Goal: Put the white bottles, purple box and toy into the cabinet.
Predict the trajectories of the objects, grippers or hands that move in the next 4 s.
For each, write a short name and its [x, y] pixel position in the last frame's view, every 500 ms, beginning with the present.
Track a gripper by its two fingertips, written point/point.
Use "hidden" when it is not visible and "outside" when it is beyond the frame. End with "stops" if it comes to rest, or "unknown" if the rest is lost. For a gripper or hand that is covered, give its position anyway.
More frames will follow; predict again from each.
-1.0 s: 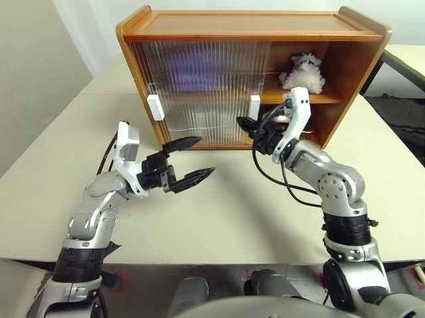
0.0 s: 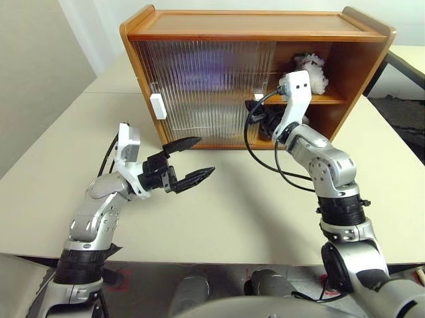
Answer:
ribbed glass sliding door with white handle: [214, 91] [234, 91] [260, 91] [287, 91] [301, 91] [305, 91] [312, 92] [315, 93] [316, 93]
left gripper: [202, 138]/[215, 168] [202, 139]/[216, 168] [203, 138]/[216, 168] [204, 138]/[216, 168] [203, 139]/[215, 169] [186, 141]/[202, 168] [140, 145]/[165, 161] [108, 145]/[140, 153] [101, 144]/[134, 150]
right gripper: [246, 105]/[246, 101] [265, 105]/[267, 99] [288, 102]/[292, 98] [314, 101]/[319, 97] [324, 100]/[334, 96] [323, 111]/[339, 106] [354, 135]/[374, 131] [378, 148]/[402, 145] [383, 152]/[408, 150]

